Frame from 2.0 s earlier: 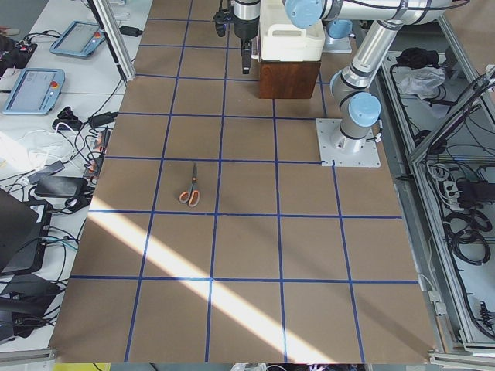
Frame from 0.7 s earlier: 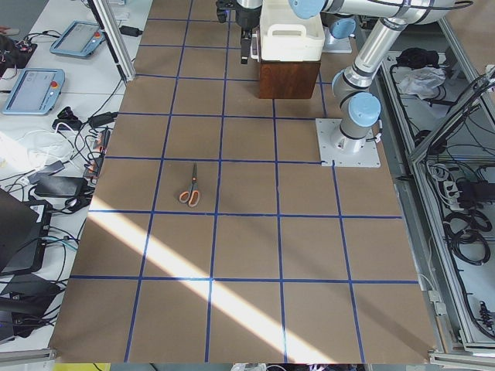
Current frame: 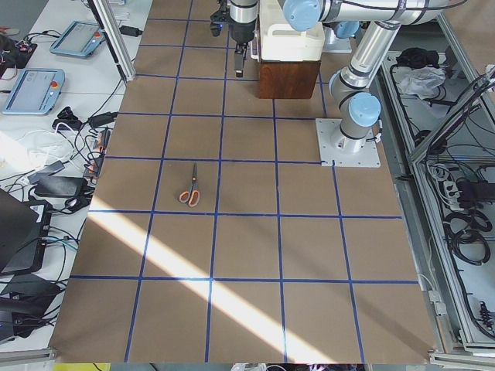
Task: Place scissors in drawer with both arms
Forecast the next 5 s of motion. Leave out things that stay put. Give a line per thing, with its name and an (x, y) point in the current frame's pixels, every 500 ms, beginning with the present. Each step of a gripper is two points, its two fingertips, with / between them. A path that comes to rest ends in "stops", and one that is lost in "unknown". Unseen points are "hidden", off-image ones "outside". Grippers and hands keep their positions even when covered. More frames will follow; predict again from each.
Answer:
robot's left gripper: (239, 79)/(243, 63) (227, 103)/(235, 86) (211, 122)/(226, 108) (199, 142)/(221, 132) (190, 159)/(213, 154) (188, 175)/(210, 174) (185, 180)/(207, 180) (182, 184)/(203, 184) stops
robot's right gripper: (241, 19)/(226, 17) (243, 22)/(225, 25) (249, 34)/(231, 40) (249, 36)/(233, 43) (251, 40)/(236, 46) (253, 41)/(238, 48) (253, 43)/(239, 50) (254, 44)/(240, 51) (254, 46)/(241, 52) (252, 48)/(241, 53) (247, 50)/(238, 54)

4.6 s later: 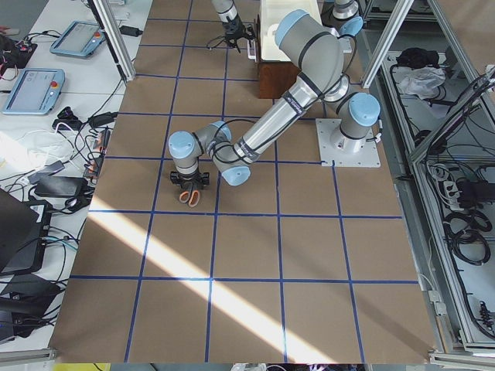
orange-handled scissors: (191, 189) (190, 189) (189, 190) (188, 184) (186, 170) (186, 155) (190, 135) (194, 118) (199, 103) (209, 83) (218, 63)
wooden drawer with white handle: (273, 53) (266, 53) (259, 53) (253, 53) (247, 53) (242, 53) stops
robot's left gripper: (184, 186)/(202, 187) (185, 186)/(201, 187) (188, 187)/(197, 187) (186, 184)/(194, 185) (184, 173)/(191, 173) (185, 151)/(193, 153) (189, 129)/(197, 130) (192, 113)/(200, 114) (197, 99)/(205, 100) (204, 80)/(212, 80) (214, 61)/(222, 61)
robot's right gripper: (252, 48)/(241, 53) (246, 50)/(237, 54) (236, 51)/(228, 54) (230, 51)/(221, 54) (224, 51)/(215, 53) (220, 49)/(211, 51) (216, 49)/(207, 51) (215, 47)/(204, 49) (216, 19)/(197, 18) outside outside

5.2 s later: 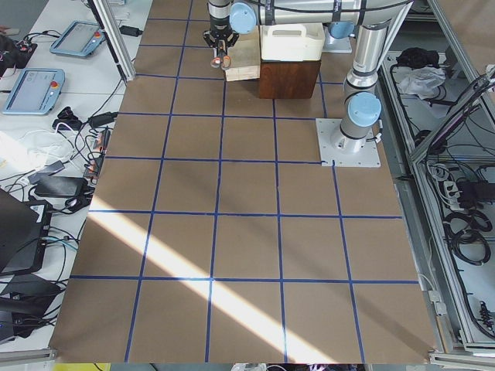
orange-handled scissors: (221, 56) (230, 49) (236, 45) (237, 48) (237, 60) stops
robot's left gripper: (218, 55)/(225, 55) (228, 46)/(235, 45) (232, 44)/(239, 43) (233, 44)/(240, 43) (227, 41)/(244, 37) (217, 40)/(236, 36) (206, 47)/(223, 39) (201, 64)/(212, 50) (207, 72)/(210, 55) (220, 79)/(219, 62) (226, 75)/(225, 57)

